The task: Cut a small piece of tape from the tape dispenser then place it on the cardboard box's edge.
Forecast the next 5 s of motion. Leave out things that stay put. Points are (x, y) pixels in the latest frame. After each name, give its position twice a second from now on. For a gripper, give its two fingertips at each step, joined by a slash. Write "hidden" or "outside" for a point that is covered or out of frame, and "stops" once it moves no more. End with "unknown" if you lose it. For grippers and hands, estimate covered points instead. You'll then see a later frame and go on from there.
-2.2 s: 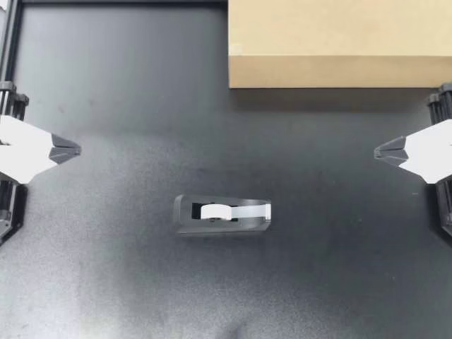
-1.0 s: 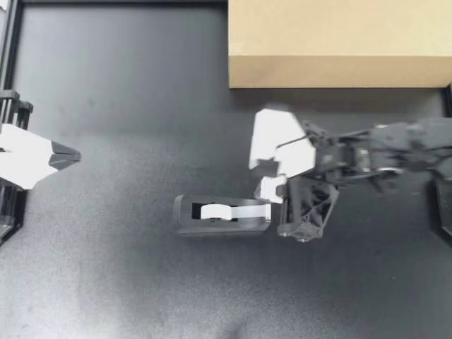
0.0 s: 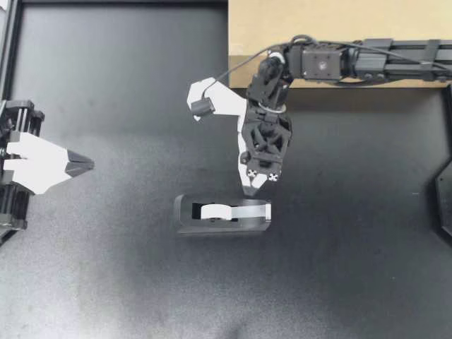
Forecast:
small piece of white tape: (254, 211) (254, 211) (254, 211) (253, 211) (269, 213) (283, 214) (284, 208) (280, 199) (276, 189) (246, 178) (206, 167)
robot's left gripper: (85, 162)/(85, 162) (86, 163)/(86, 163) (86, 163)/(86, 163) (86, 163)/(86, 163) (86, 163)/(86, 163) (86, 163)/(86, 163) (86, 163)/(86, 163) (88, 163)/(88, 163) (125, 160)/(124, 175) (163, 153)/(163, 182) (186, 152)/(186, 182)
robot's right gripper: (252, 192)/(252, 173) (257, 209)/(257, 193) (258, 216)/(258, 201) (254, 207)/(254, 206) (270, 209)/(270, 209) (289, 210)/(289, 209) (289, 208)/(289, 208) (288, 206)/(288, 206) (286, 181)/(286, 181) (259, 172)/(259, 172) (224, 162)/(224, 162)

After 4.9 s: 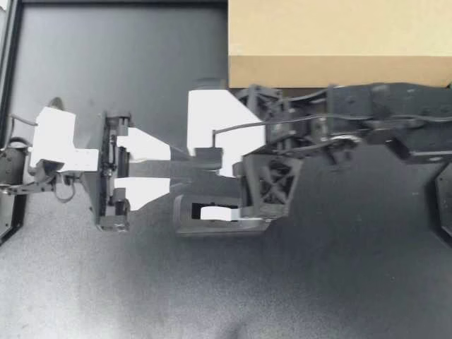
small piece of white tape: (206, 167) hidden hidden hidden (203, 163) (219, 151) (224, 111) (229, 71) (231, 47) stops
robot's left gripper: (183, 152)/(183, 182) (189, 152)/(190, 182) (193, 159)/(194, 178) (194, 167)/(194, 168) (194, 167)/(194, 168) (202, 155)/(202, 156) (217, 65)/(218, 65) (220, 49)/(221, 49) (220, 46)/(220, 46) (219, 51)/(219, 51) (219, 51)/(219, 51)
robot's right gripper: (228, 162)/(228, 162) (215, 160)/(215, 160) (213, 160)/(213, 160) (213, 163)/(213, 163) (213, 179)/(214, 147) (240, 147)/(244, 116) (267, 91)/(274, 68) (266, 51)/(266, 50) (258, 48)/(258, 47) (249, 45)/(249, 45) (242, 44)/(242, 44)

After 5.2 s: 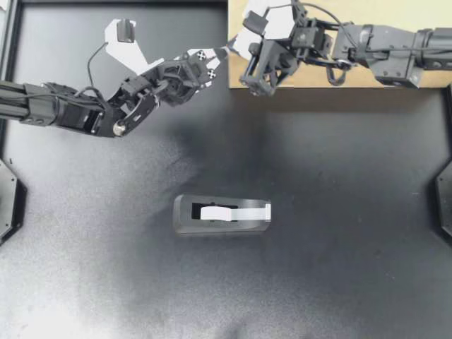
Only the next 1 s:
robot's left gripper: (219, 51)/(219, 51) (217, 54)/(219, 52) (201, 69)/(214, 63)
robot's right gripper: (239, 41)/(239, 41) (238, 40)/(238, 39) (235, 33)/(235, 33)

